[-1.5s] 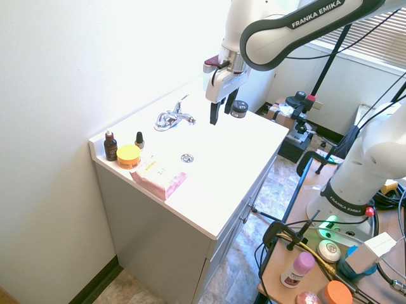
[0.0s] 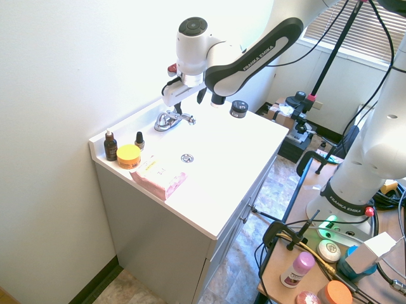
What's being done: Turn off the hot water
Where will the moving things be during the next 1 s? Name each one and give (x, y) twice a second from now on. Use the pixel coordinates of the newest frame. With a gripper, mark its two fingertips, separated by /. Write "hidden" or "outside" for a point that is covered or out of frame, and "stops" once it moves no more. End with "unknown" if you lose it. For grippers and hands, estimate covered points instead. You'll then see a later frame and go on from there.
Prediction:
robot gripper: (180, 115)/(199, 103) (173, 123)/(192, 112) (161, 123)/(180, 113)

